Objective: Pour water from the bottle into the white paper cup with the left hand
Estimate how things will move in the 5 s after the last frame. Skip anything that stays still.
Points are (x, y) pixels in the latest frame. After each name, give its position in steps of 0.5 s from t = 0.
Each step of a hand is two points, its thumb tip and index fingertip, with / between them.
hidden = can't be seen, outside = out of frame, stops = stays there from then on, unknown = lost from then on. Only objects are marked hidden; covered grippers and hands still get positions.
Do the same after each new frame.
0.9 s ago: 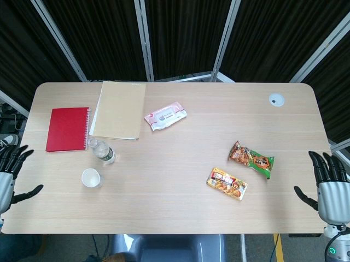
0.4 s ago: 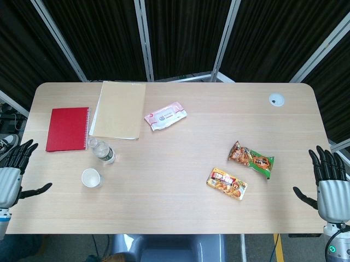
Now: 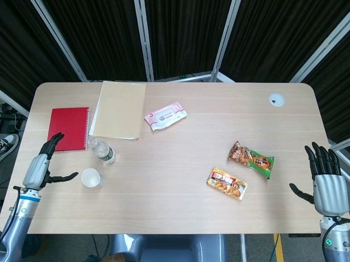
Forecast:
clear plastic water bottle: (102, 151) (102, 151) (105, 151) (106, 151) (103, 145) (91, 137) (69, 149) (63, 160) (64, 161) (60, 156) (60, 153)
left robot hand: (78, 173)/(64, 135) (100, 164)/(90, 129) (114, 160)/(106, 127) (115, 156)/(113, 141) (114, 147)/(114, 141) (102, 141)/(102, 134) (78, 157)/(80, 143) (66, 170)/(73, 153) (67, 172)/(77, 154) (64, 168)/(75, 151) (63, 165)/(76, 149)
right robot hand: (290, 184)/(305, 146) (297, 180)/(316, 142) (302, 177)/(321, 140) (304, 177)/(323, 140) (305, 176)/(325, 139) (305, 177)/(326, 139) (307, 177)/(328, 140) (310, 177)/(332, 141) (311, 176)/(334, 141) stops

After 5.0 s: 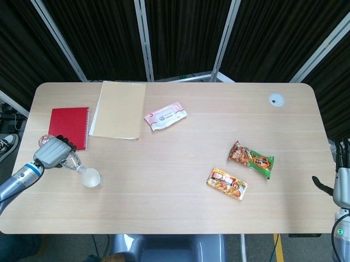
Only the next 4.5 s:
clear plastic water bottle: (60, 153) (59, 151) (60, 153) (63, 152) (84, 140) (113, 139) (126, 149) (130, 156) stops
left robot hand: (63, 165)/(76, 149) (62, 163)/(75, 146) (63, 165)/(75, 148) (70, 161)/(75, 147) (94, 146)/(95, 137) (124, 143)/(124, 138) (136, 153)/(136, 146) (138, 160)/(139, 141) (136, 162)/(134, 130) (111, 159)/(108, 118)

